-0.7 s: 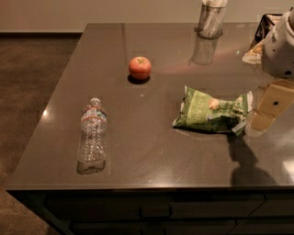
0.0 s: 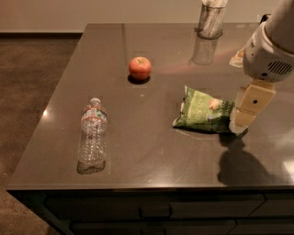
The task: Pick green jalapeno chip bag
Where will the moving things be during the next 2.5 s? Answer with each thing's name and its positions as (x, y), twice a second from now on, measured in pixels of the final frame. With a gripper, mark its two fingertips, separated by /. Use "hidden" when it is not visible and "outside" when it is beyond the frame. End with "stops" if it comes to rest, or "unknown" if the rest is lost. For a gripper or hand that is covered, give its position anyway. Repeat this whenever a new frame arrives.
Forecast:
green jalapeno chip bag: (213, 112) (213, 112) (213, 112) (213, 110) (214, 102) (214, 94)
robot gripper: (236, 131)/(231, 63) (220, 132)/(218, 72) (210, 135)/(209, 84) (204, 130)/(203, 91) (201, 115)/(200, 88) (198, 99)/(198, 85)

